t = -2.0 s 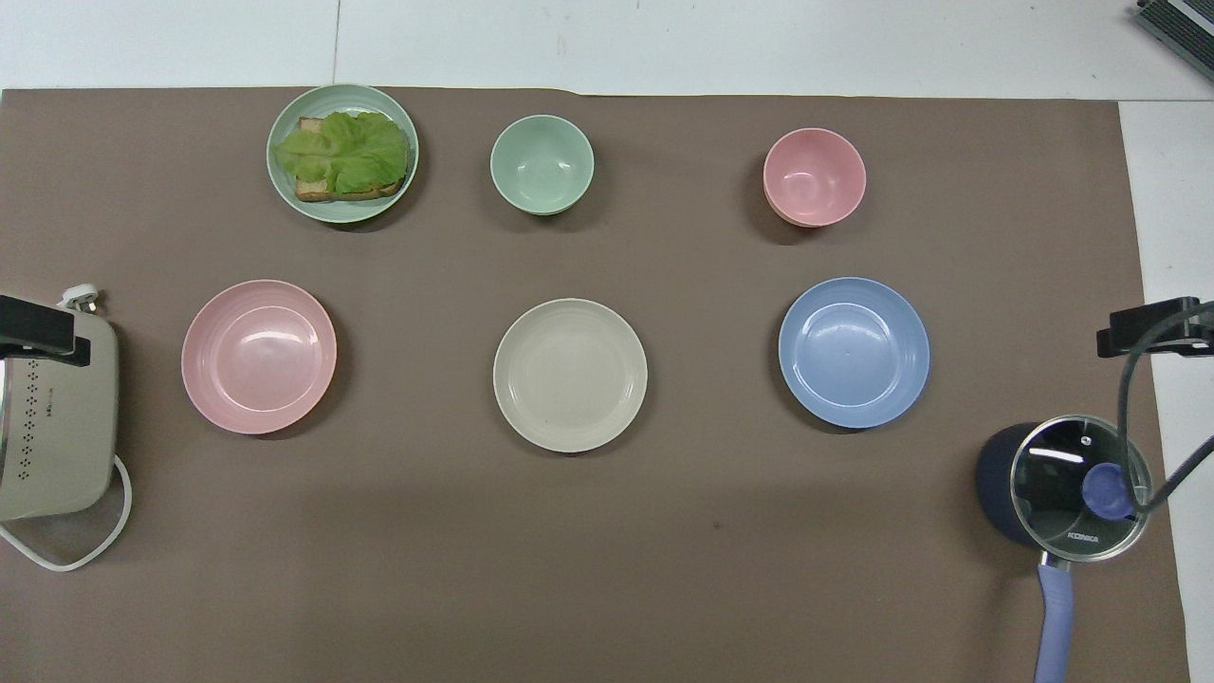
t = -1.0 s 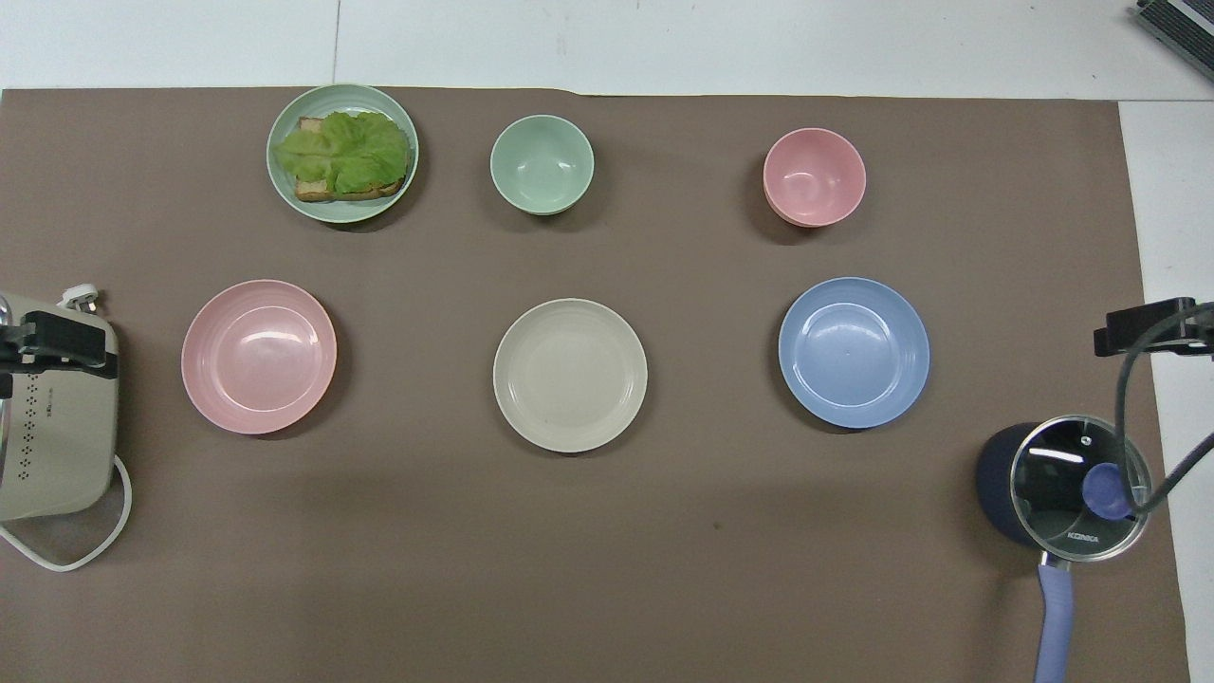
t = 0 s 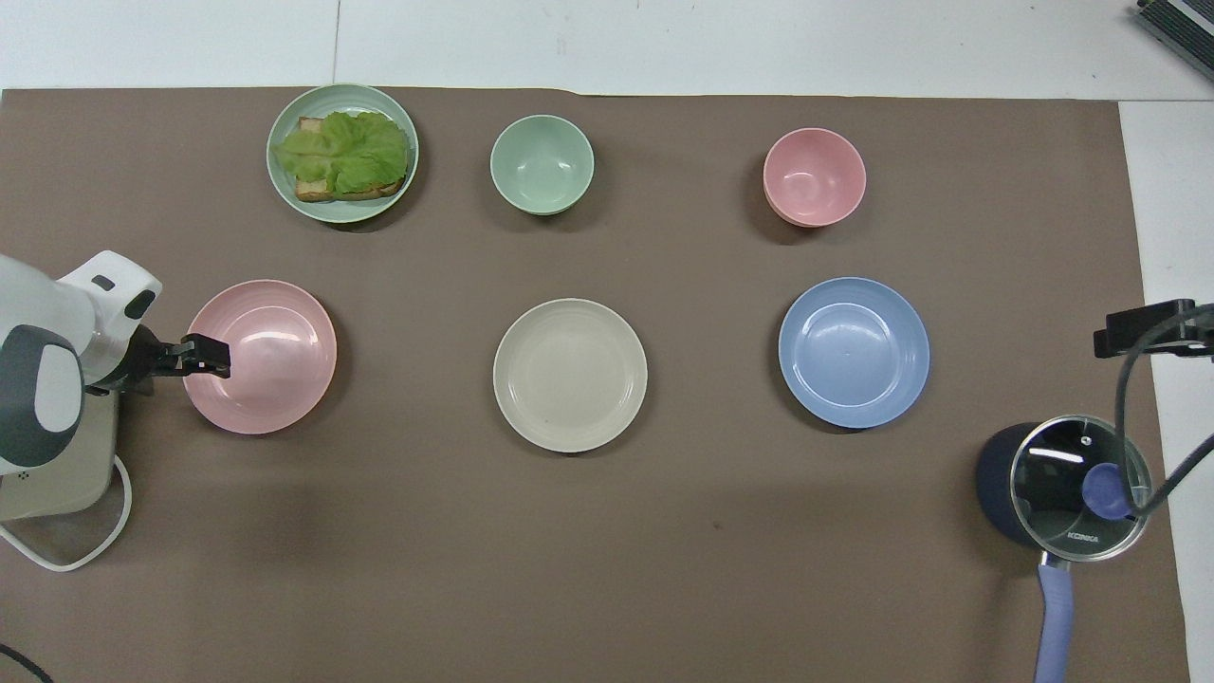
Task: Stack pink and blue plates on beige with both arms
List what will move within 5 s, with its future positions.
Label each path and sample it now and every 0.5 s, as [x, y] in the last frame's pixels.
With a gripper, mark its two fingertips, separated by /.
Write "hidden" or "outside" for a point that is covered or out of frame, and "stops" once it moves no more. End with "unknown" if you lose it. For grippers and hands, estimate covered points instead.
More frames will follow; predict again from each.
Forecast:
pink plate: [258, 357] [258, 357] [258, 357] [267, 375] [275, 379] [350, 359] [468, 360] [550, 367] [565, 377] stops
robot's left gripper: [220, 367]/[149, 384] [223, 375]/[155, 392] [203, 385]/[178, 391] [196, 391]/[189, 393] [191, 394]/[186, 395] [263, 368]/[260, 369] [387, 368]/[383, 369] [471, 375]/[468, 376] [488, 386]/[485, 387] [507, 377]/[460, 385] [432, 328]/[361, 340]
robot's right gripper: outside/[1105, 344] [1212, 351]/[1103, 346] [1212, 352]/[1103, 346] [1212, 352]/[1104, 347] outside/[1105, 348] [1212, 351]/[1102, 346] [1205, 354]/[1097, 349] [1193, 354]/[1090, 347] [1174, 365]/[1074, 358] [1156, 359]/[1060, 352] [1068, 340]/[986, 336]

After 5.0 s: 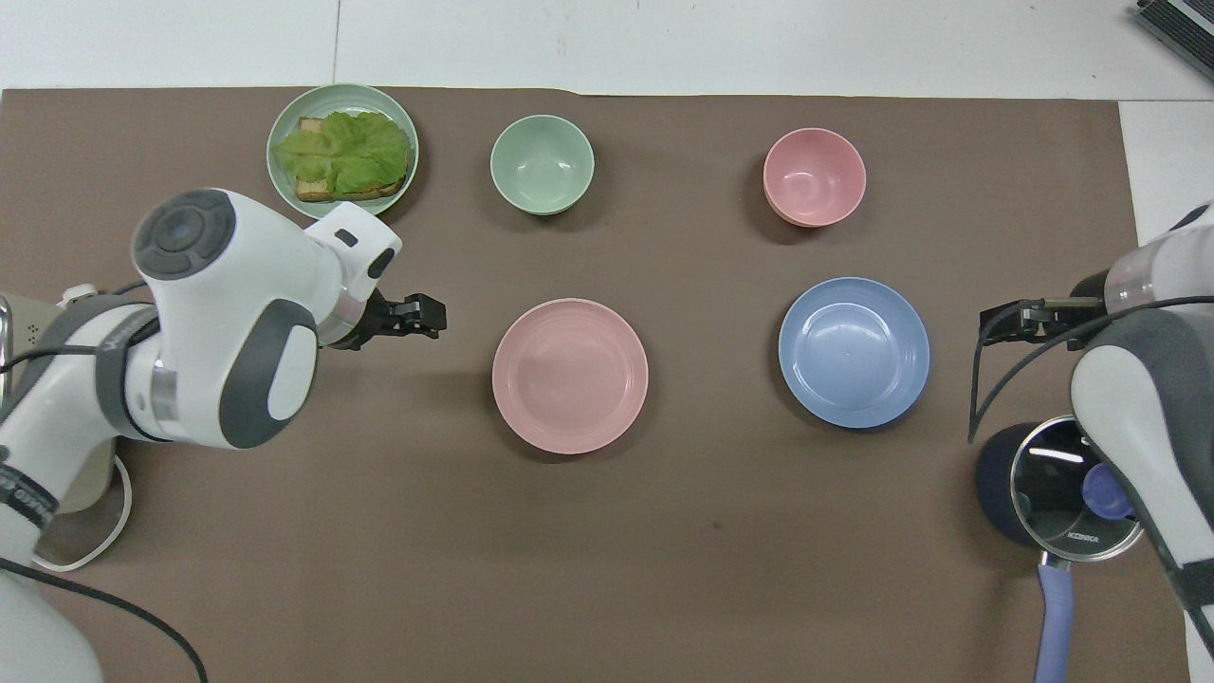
blue plate: [854, 353] [854, 353] [854, 353] [854, 353] [857, 347] [855, 349] [795, 356] [670, 349] [574, 364] [569, 383] [564, 389]
robot's left gripper: [425, 325]/[354, 337] [255, 295]/[173, 303] [179, 288]/[89, 298] [128, 299]/[29, 307] [123, 300]/[23, 309] [122, 300]/[22, 309] [122, 300]/[22, 309] [122, 300]/[22, 309] [93, 301]/outside [79, 302]/outside [82, 302]/outside
robot's right gripper: [1065, 339]/[983, 334] [984, 333]/[917, 331] [955, 339]/[893, 338] [935, 340]/[903, 340] [928, 340]/[924, 340] [954, 340]/[951, 340] [881, 346]/[878, 346] [755, 349]/[751, 349] [654, 373]/[651, 372] [645, 387]/[641, 387] [638, 389]/[635, 389]

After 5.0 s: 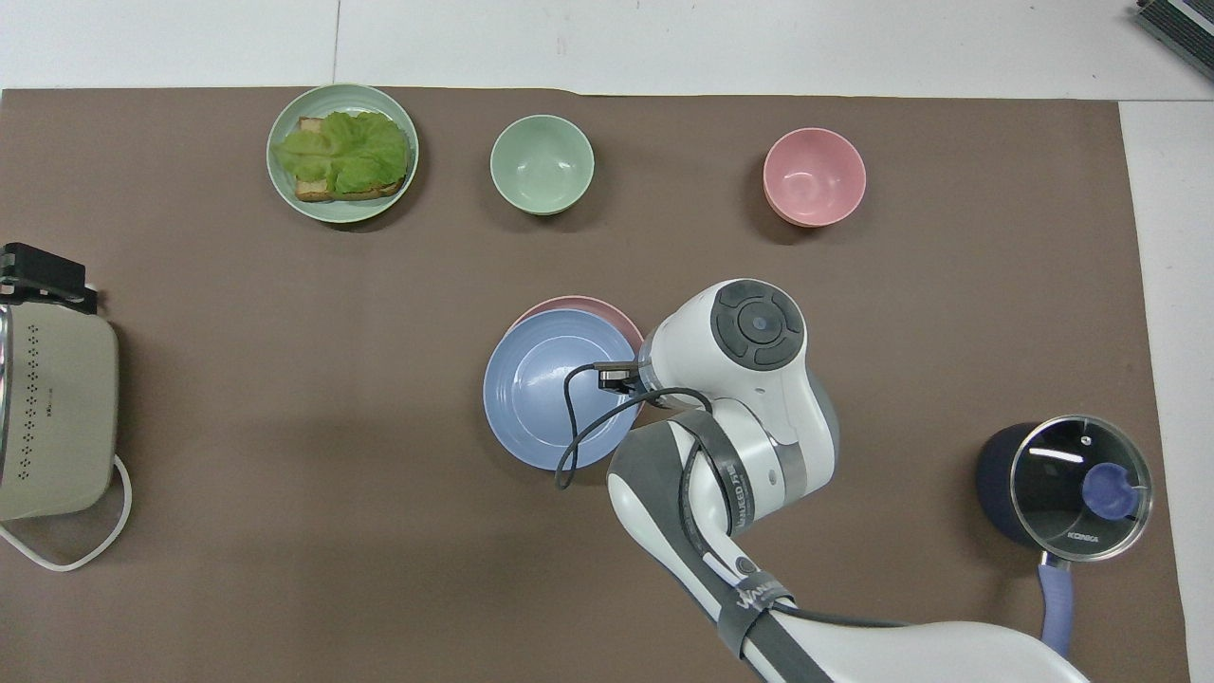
robot's right gripper: [638, 389]/[635, 389] [646, 380]/[643, 380] [654, 371]/[640, 372] [701, 347]/[636, 349] [829, 300]/[754, 298] [965, 314]/[883, 300] [1070, 324]/[979, 301] [1157, 325]/[1051, 308] [1205, 354]/[1097, 338] [1212, 362]/[1106, 346] outside/[1108, 337]

